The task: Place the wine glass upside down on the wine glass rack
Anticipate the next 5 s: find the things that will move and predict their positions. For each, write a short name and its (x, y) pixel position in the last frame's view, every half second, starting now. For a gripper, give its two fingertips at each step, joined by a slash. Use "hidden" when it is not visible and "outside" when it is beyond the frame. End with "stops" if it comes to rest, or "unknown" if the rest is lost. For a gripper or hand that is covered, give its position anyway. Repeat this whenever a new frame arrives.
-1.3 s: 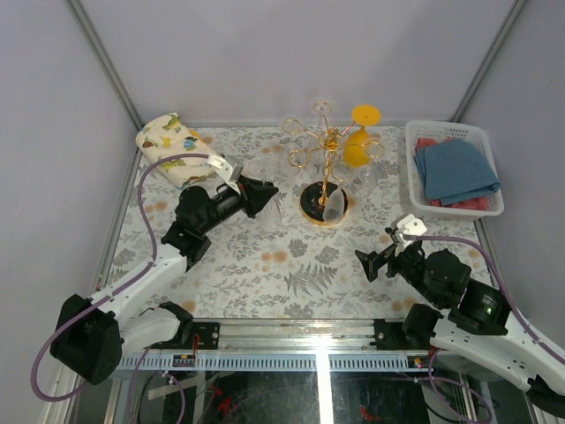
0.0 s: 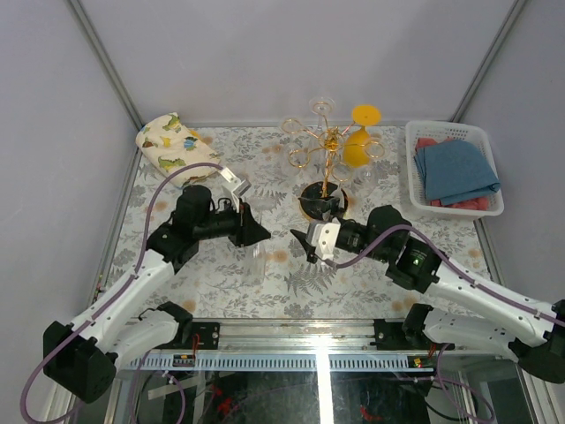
clear wine glass: (256, 247) (258, 254) (259, 254) (255, 250) (255, 249) (255, 248) (257, 242) (263, 209) (269, 189) (273, 179) (283, 175)
robot's left gripper: (269, 231)/(271, 233) (273, 242)/(275, 244) (276, 245)/(278, 247) (274, 233)/(278, 238) (276, 229)/(279, 233) (277, 230)/(278, 231) (276, 226)/(277, 227) (274, 184)/(275, 185) (278, 162)/(279, 162) (281, 152)/(281, 153) (292, 149)/(293, 150)
robot's right gripper: (291, 229)/(298, 199) (274, 228)/(276, 207) (272, 219)/(272, 219) (276, 213)/(276, 213) (277, 214)/(277, 214) (279, 214)/(279, 213) (296, 226)/(305, 203) (336, 254)/(357, 223) (351, 257)/(377, 231) (351, 259)/(376, 234) (348, 262)/(372, 236)

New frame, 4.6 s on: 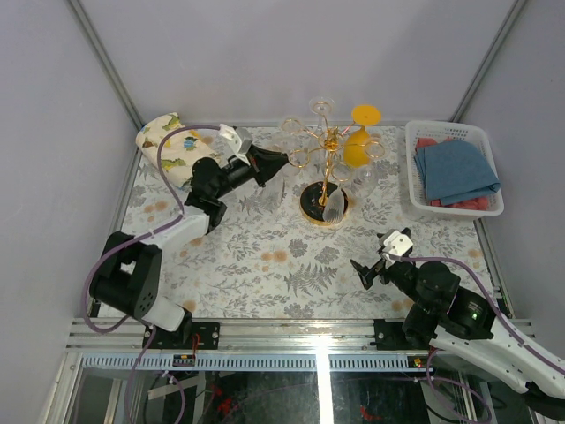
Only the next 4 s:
clear wine glass: (275, 177) (286, 174) (290, 175) (293, 177) (291, 185) (293, 188) (300, 185) stops
robot's left gripper: (284, 151)/(285, 152) (294, 149)/(295, 150) (302, 152)/(303, 153) (306, 159)/(306, 160) (304, 166)/(304, 167) (298, 168)/(300, 171) (289, 171)/(292, 175) (244, 183)/(256, 189) (209, 208)/(236, 213)
robot's right gripper: (350, 259)/(376, 235) (347, 262)/(372, 237) (347, 262)/(372, 237) (346, 264)/(370, 238) (346, 264)/(370, 238) (346, 265)/(370, 238) (347, 264)/(371, 238) (353, 256)/(379, 233) (382, 236)/(417, 228)

